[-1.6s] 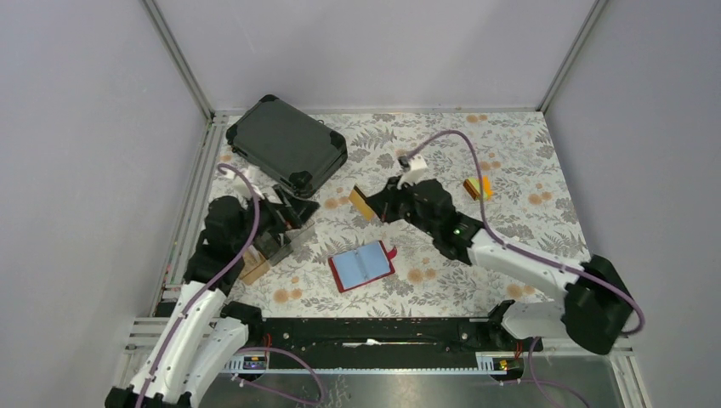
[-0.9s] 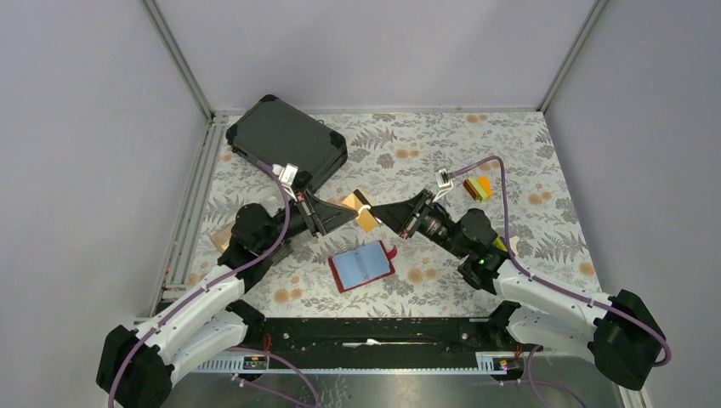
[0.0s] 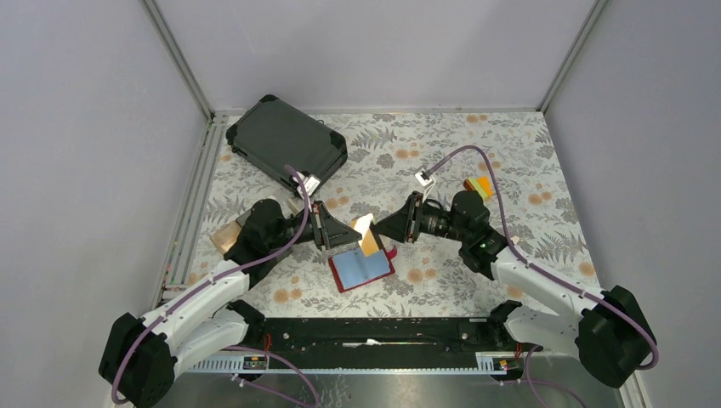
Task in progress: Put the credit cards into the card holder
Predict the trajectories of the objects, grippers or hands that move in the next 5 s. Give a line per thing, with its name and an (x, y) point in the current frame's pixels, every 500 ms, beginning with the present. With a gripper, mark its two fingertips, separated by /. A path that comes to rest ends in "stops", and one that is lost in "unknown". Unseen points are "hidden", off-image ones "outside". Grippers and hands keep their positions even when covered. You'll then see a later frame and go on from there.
gold credit card with black stripe: (367, 234) (368, 245) (368, 255) (367, 261) (366, 263) (364, 264) (362, 264) stops
robot's left gripper: (361, 234)/(362, 235) (353, 234)/(365, 238) (330, 265)/(350, 259) (325, 272)/(343, 266) (330, 271)/(340, 267) (333, 270)/(339, 267) (334, 269)/(337, 267) (334, 269)/(337, 267) (335, 269)/(337, 268) (334, 269)/(339, 267) (335, 268)/(343, 265)
robot's right gripper: (372, 227)/(374, 225) (374, 234)/(374, 234) (378, 251)/(378, 251) (370, 257)/(370, 257) (368, 259)/(368, 259) (367, 259)/(367, 259) (366, 260)/(366, 260) (364, 261)/(364, 261) (368, 264)/(368, 264) (364, 264)/(364, 264) (359, 265)/(365, 266)

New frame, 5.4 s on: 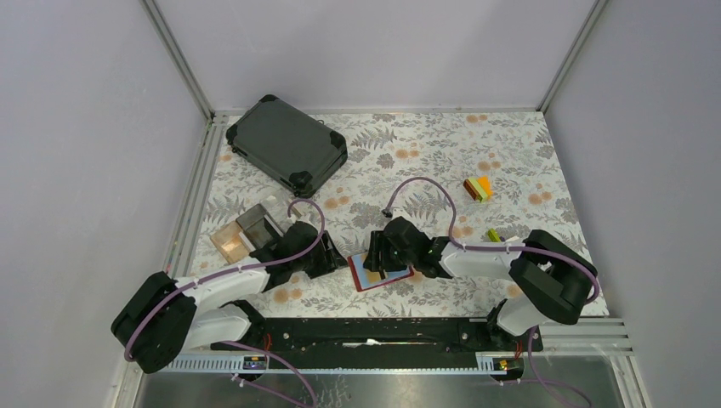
red card holder with blue lining: (380, 268) (392, 268) stops
gold credit card with black stripe: (374, 269) (385, 269) (392, 269) (392, 269) (390, 270) (387, 270) (385, 270) stops
robot's left gripper: (334, 269)/(347, 263) (335, 271)/(349, 265) (337, 273)/(352, 268) (345, 276)/(359, 272) (358, 275)/(368, 272) (362, 274)/(368, 272) (352, 270)/(367, 267) (308, 234)/(335, 224) (236, 218)/(266, 201) (223, 218)/(255, 201) (223, 219)/(255, 202)
robot's right gripper: (365, 265)/(380, 263) (376, 267)/(396, 262) (381, 268)/(406, 259) (383, 268)/(404, 260) (384, 271)/(402, 266) (374, 274)/(386, 271) (376, 269)/(396, 265) (378, 248)/(403, 242) (329, 219)/(351, 206) (296, 211)/(316, 196) (300, 216)/(319, 201)

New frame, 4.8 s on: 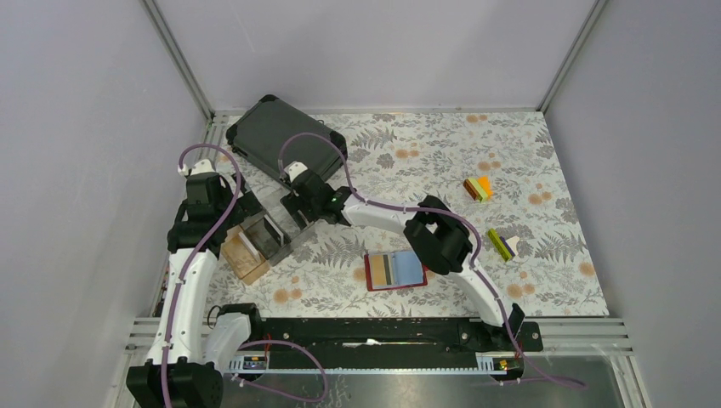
robot's right gripper: (299, 217)/(317, 202) (299, 212)/(318, 196) (299, 211)/(315, 195) (295, 205)/(309, 191) (292, 208)/(308, 192) (300, 215)/(313, 201) (300, 213)/(313, 199) (298, 210)/(311, 196) (297, 206)/(308, 194) (295, 202)/(302, 194) (284, 208)/(300, 194)

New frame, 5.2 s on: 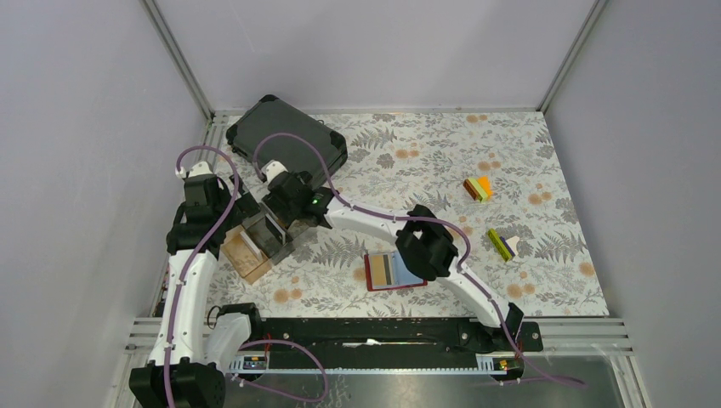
gold credit card with black stripe: hidden hidden hidden hidden hidden hidden (308, 203) (324, 221) (340, 239) (355, 262) (380, 268)
robot's left gripper: (222, 221)/(253, 203) (222, 221)/(253, 203) (222, 221)/(253, 203) (223, 221)/(254, 203) (223, 221)/(254, 204) (223, 221)/(254, 203) (259, 209)/(288, 202) (330, 237)/(346, 246) (351, 250)/(352, 250) (357, 257)/(357, 256) (383, 263)/(383, 263)
robot's right gripper: (284, 212)/(300, 198) (291, 214)/(305, 200) (293, 210)/(304, 200) (294, 206)/(303, 198) (295, 199)/(296, 198) (292, 202)/(292, 202) (318, 191)/(318, 191) (349, 231)/(349, 231) (353, 239)/(353, 238) (384, 233)/(406, 226) (426, 253)/(441, 251)

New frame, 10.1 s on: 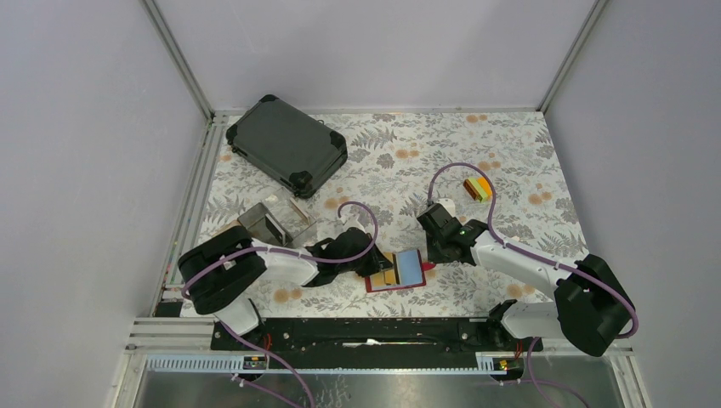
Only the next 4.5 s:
robot's left gripper: (391, 265)/(392, 265) (395, 265)/(396, 265) (397, 265)/(398, 265) (398, 265)/(399, 265) (400, 264)/(401, 264) stops

